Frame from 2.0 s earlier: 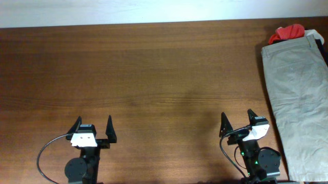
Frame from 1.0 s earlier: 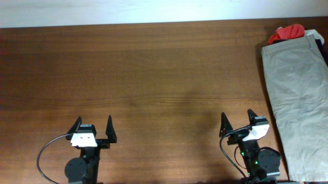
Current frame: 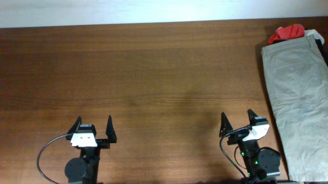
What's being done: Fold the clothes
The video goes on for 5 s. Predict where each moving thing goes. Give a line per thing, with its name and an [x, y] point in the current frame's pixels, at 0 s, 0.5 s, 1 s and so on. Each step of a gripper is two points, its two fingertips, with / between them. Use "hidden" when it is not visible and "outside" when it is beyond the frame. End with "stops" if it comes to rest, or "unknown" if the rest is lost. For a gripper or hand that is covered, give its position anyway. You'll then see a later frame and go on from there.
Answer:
khaki shorts: [302, 106] [302, 106] [302, 106] [302, 106] [302, 106] [302, 106] [263, 100] [219, 97] [177, 100] stops
robot's right gripper: [223, 113]/[248, 110] [211, 120]/[231, 112] [222, 115]/[245, 102] [240, 56]/[269, 57] [261, 46]/[286, 44] [272, 61]/[274, 60] [274, 37]/[274, 37] [127, 75]/[137, 70] [169, 61]/[193, 61] [166, 67]/[189, 67] [163, 61]/[186, 61]

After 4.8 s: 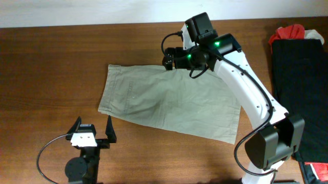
khaki shorts: [177, 100] [177, 100] [177, 100] [177, 100] [177, 100] [175, 99] [164, 94] [153, 89] [145, 85] stops
robot's left gripper: [81, 117]/[109, 116] [81, 117]/[109, 116] [81, 117]/[109, 116] [84, 115]/[112, 116] [88, 84]/[115, 89] [103, 86]/[123, 86] [103, 95]/[121, 95] [96, 95]/[96, 95] [75, 101]/[91, 92] [72, 100]/[90, 90] [72, 100]/[90, 90]
robot's right gripper: [163, 63]/[186, 63] [167, 51]/[192, 50] [168, 47]/[193, 45] [252, 44]/[278, 55] [254, 45]/[280, 56] [254, 45]/[280, 56] [254, 45]/[280, 56] [254, 45]/[280, 56] [246, 36]/[270, 47] [194, 72]/[214, 75] [190, 81]/[210, 82]

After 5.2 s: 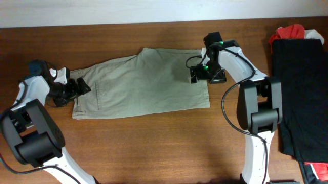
khaki shorts: [145, 85] [145, 85] [150, 84] [154, 85] [158, 85] [161, 86] [162, 84] [162, 82] [162, 79] [71, 68] [54, 51]
robot's left gripper: [72, 100]/[90, 90] [78, 98]/[92, 91] [91, 98]/[91, 97] [66, 65]/[66, 65] [135, 58]/[135, 58] [168, 74]/[169, 75] [170, 72]/[185, 76] [114, 67]/[134, 66] [137, 78]/[140, 78] [55, 74]/[55, 74] [49, 74]/[49, 74]
robot's right gripper: [192, 82]/[212, 82] [200, 85]/[220, 88] [212, 85]/[231, 91] [211, 80]/[231, 86] stops

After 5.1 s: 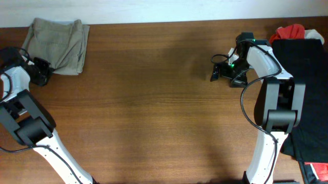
robot's left gripper: [54, 70]/[54, 70] [51, 83]/[53, 73] [34, 84]/[44, 60] [34, 84]/[44, 60] [34, 84]/[44, 60] [34, 84]/[44, 60] [34, 84]/[44, 60] [34, 84]/[44, 60] [43, 80]/[55, 57] [80, 92]/[103, 80] [69, 106]/[97, 101]
robot's right gripper: [211, 80]/[231, 86] [211, 80]/[231, 86] [214, 71]/[234, 80] [242, 109]/[276, 110] [241, 108]/[274, 105] [226, 109]/[252, 104] [225, 112]/[250, 110] stops

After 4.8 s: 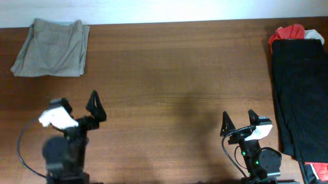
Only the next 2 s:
robot's left gripper: [67, 97]/[94, 90] [70, 113]/[99, 109] [76, 120]/[102, 115] stops

